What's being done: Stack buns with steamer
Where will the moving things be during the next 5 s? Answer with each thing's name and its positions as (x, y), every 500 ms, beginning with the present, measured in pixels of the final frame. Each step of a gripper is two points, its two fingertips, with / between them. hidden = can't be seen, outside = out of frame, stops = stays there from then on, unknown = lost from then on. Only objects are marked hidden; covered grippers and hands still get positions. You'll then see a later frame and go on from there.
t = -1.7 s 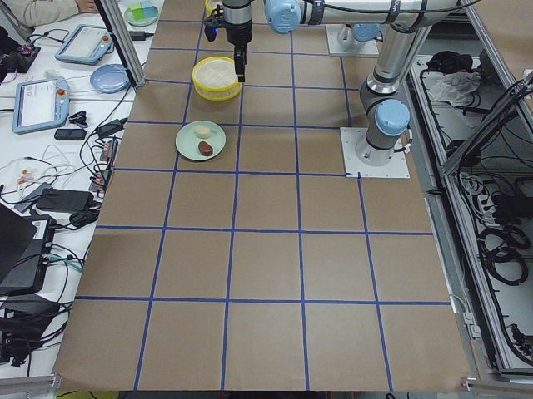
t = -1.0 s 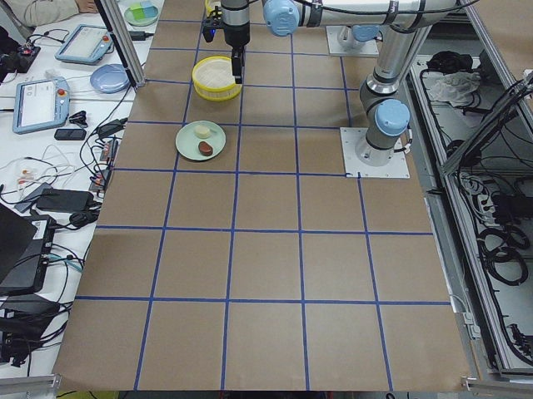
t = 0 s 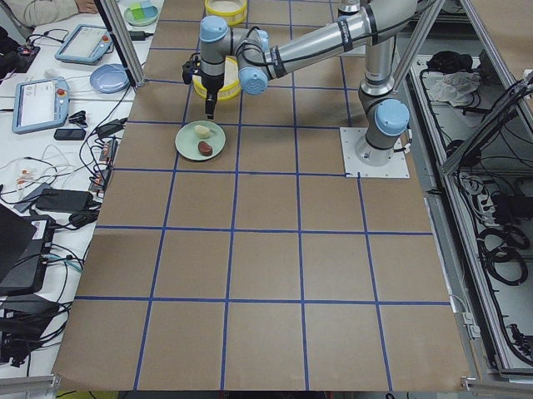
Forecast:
pale yellow bun: (202, 131) (202, 131) (202, 131) (201, 124) (198, 93) (195, 62) (210, 75) (215, 80) (215, 80) (215, 80) hidden
yellow steamer basket: (226, 9) (226, 9) (226, 9) (226, 9) (226, 9) (226, 9) (225, 6) (224, 4) (222, 2) (219, 9) (215, 30)
robot's left gripper: (211, 119)/(214, 102) (207, 129)/(211, 113) (206, 137)/(210, 124) (205, 132)/(205, 130) (194, 99)/(194, 98) (201, 66)/(202, 65) (216, 77)/(216, 76) (219, 87)/(221, 78) (211, 85)/(212, 67) (200, 109)/(205, 92) (202, 140)/(212, 125)
robot's right gripper: outside outside outside outside (230, 0)/outside (231, 0)/outside outside outside outside outside (221, 16)/(221, 15)

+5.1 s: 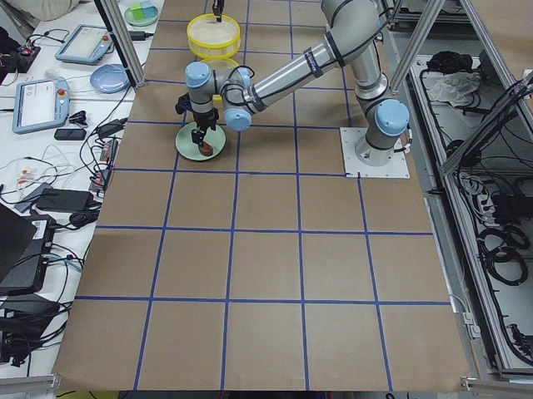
brown bun: (205, 148) (201, 143) (196, 137) (192, 132) (193, 113) (194, 93) (195, 85) (197, 82) (199, 78) (204, 71) (208, 65)
yellow steamer basket: (214, 36) (214, 44) (213, 53) (213, 61) (214, 63) stops
robot's left gripper: (202, 145)/(213, 130) (208, 154)/(218, 139) (206, 151)/(211, 146) (194, 137)/(194, 137) (190, 120)/(190, 120) (196, 99)/(196, 99) (198, 94)/(198, 94) (200, 93)/(200, 93) (201, 84)/(201, 84) (208, 68)/(208, 68) (212, 59)/(212, 59)
robot's right gripper: (220, 23)/(221, 22) (220, 39)/(220, 38) (220, 49)/(220, 48) (220, 51)/(221, 50) (223, 54)/(224, 53) (224, 54)/(225, 53) (224, 54)/(225, 53) (224, 54)/(225, 53) (221, 54)/(225, 46) (224, 27)/(228, 19) outside

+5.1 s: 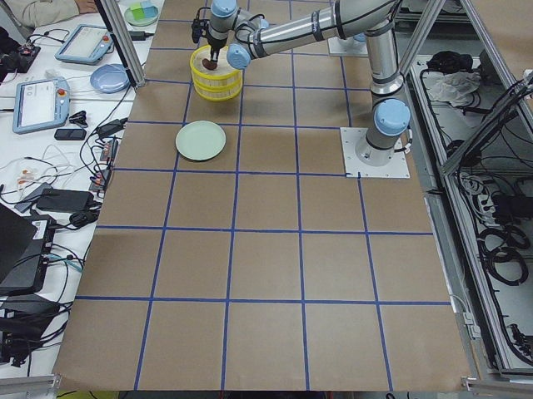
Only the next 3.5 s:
robot's left gripper: (213, 62)/(213, 58) (213, 67)/(215, 49) (207, 70)/(210, 52) (213, 84)/(216, 67) (227, 85)/(230, 67) (231, 81)/(234, 63) (232, 81)/(235, 63) (238, 79)/(240, 60)

